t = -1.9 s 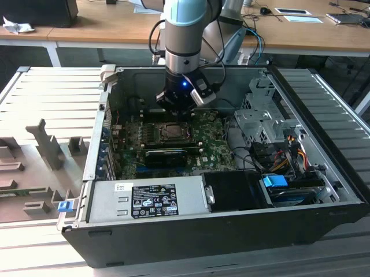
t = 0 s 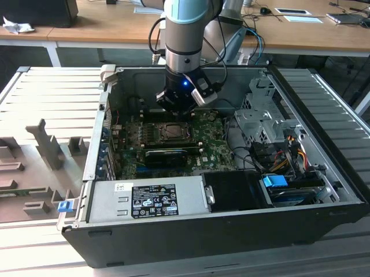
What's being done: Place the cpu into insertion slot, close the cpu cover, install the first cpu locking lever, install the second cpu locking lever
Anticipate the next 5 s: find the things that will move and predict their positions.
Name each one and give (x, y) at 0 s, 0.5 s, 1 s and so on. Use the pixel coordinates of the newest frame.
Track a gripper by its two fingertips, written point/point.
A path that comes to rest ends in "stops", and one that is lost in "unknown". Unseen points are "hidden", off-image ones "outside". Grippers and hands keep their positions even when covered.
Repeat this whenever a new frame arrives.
gripper: (180, 125)/(180, 125) (181, 126)/(180, 126) (181, 126)/(181, 126) (181, 121)/(181, 121) (182, 122)/(182, 122) (180, 129)/(180, 129) (181, 134)/(181, 134) (182, 141)/(182, 141) (179, 142)/(178, 142) (174, 142)/(174, 142) (173, 142)/(173, 142)

